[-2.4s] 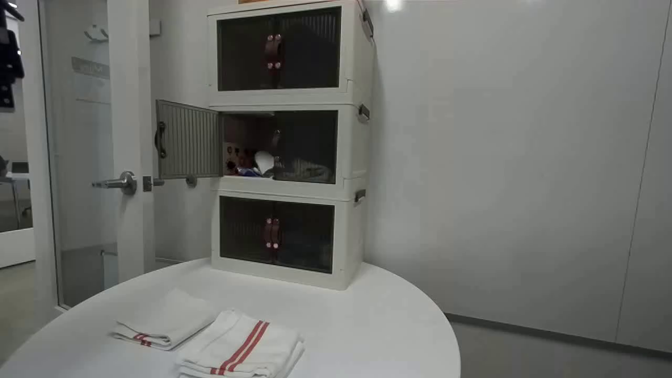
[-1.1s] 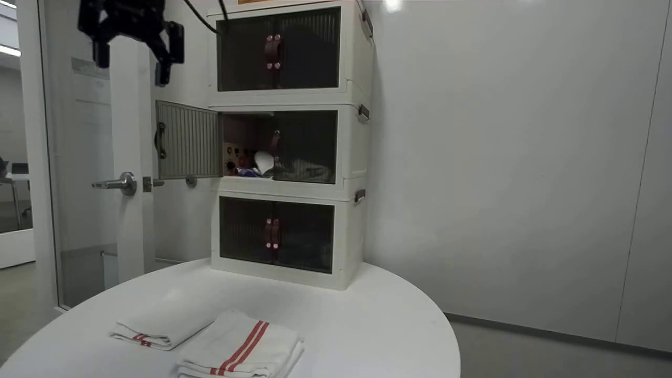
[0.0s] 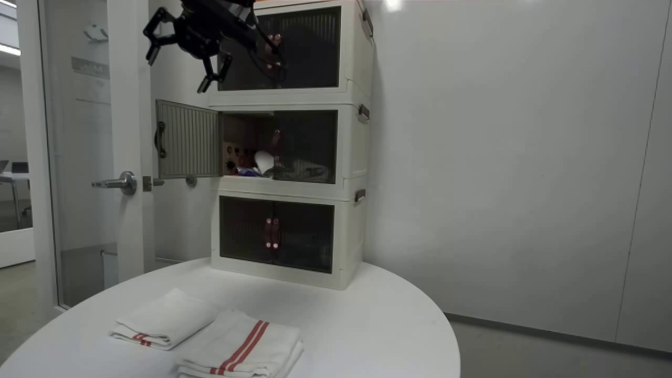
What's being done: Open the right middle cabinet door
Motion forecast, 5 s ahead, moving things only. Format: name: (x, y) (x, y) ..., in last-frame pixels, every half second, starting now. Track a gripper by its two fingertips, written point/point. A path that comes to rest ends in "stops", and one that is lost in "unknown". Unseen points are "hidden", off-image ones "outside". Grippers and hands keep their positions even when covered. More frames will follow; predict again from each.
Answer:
gripper: (198, 93)/(153, 68) (208, 94)/(166, 70) (261, 104)/(224, 87) (274, 121)/(242, 108) (286, 142)/(256, 133) (287, 148)/(258, 140) (286, 152)/(257, 144) (275, 150)/(249, 143) (274, 150)/(263, 148) (261, 150)/(260, 149) (259, 150)/(252, 148)

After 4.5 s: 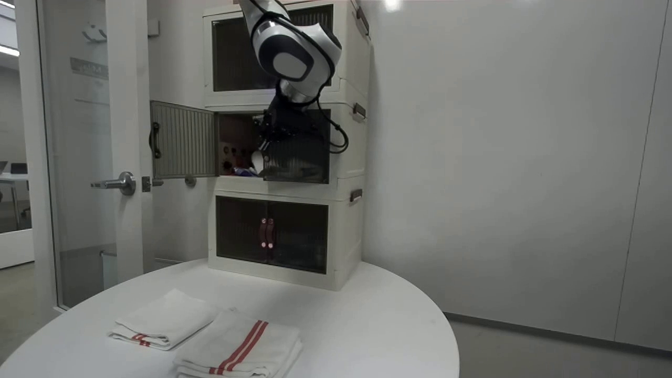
gripper: (261, 150)/(260, 149) (259, 150)/(253, 148) (267, 149)/(244, 143) (289, 141)/(258, 133) (271, 112)/(240, 99) (259, 97)/(225, 88) (254, 87)/(220, 83) (265, 107)/(235, 104) (286, 106)/(260, 111) stops

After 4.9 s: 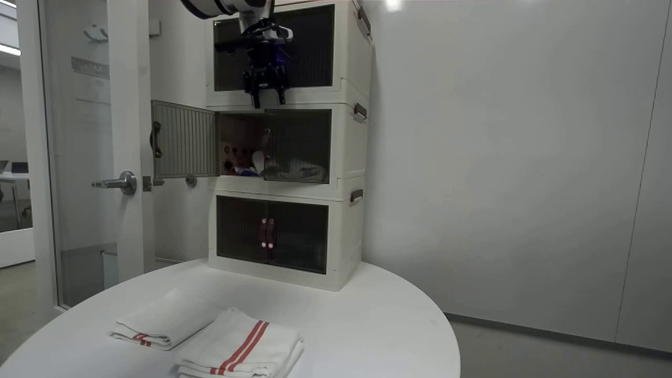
gripper: (282, 107)/(260, 109) (285, 112)/(264, 114) (292, 115)/(272, 118) (301, 108)/(281, 111) (301, 108)/(280, 109) (278, 94)/(253, 90) (268, 108)/(243, 103) (288, 130)/(265, 127) (289, 129)/(268, 126) (288, 128)/(268, 125) (284, 123)/(264, 122)

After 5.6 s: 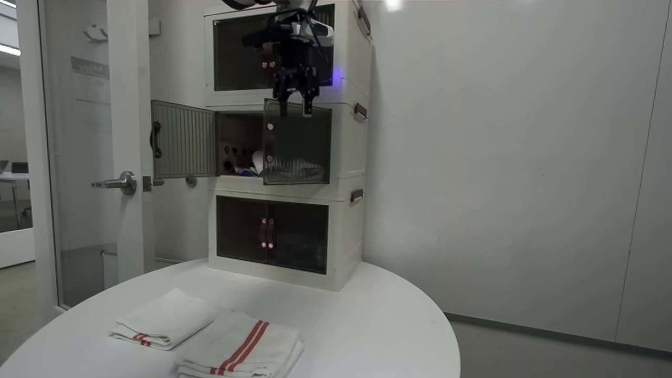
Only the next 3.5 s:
dark translucent cabinet door with red handle: (297, 144) (309, 143) (317, 143) stops
gripper: (307, 118)/(285, 119) (332, 116)/(300, 117) (354, 101)/(315, 102) (340, 98)/(301, 96) (297, 75)/(259, 71) (266, 88)/(231, 88) (267, 118)/(235, 120) (254, 121)/(222, 119)

